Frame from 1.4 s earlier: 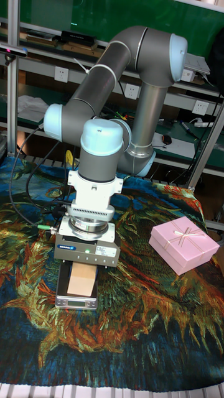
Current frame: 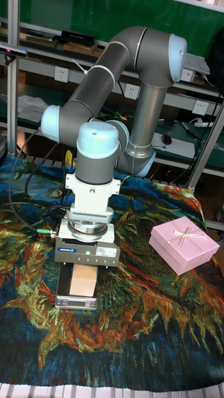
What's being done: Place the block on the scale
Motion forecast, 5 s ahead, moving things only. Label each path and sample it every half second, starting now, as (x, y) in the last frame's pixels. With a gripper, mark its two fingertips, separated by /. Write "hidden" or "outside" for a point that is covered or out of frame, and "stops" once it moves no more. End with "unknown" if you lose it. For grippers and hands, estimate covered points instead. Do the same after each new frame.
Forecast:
robot gripper: (71, 279)/(96, 281) (71, 279)/(97, 281) (72, 280)/(97, 281) (72, 281)/(97, 282) (73, 281)/(98, 282) (73, 281)/(98, 282) (73, 281)/(98, 281) (72, 281)/(99, 282) (72, 281)/(100, 282) (70, 280)/(102, 280) (68, 279)/(103, 279)

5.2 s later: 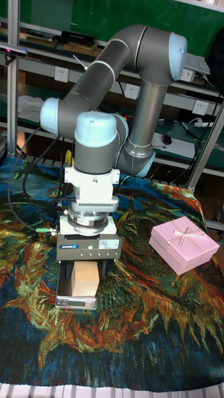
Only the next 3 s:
robot gripper: (67, 278)/(104, 278) (69, 267)/(103, 269) (71, 253)/(101, 257) (75, 247)/(99, 251) (81, 247)/(97, 250) (88, 246)/(95, 248) (90, 246)/(94, 248)

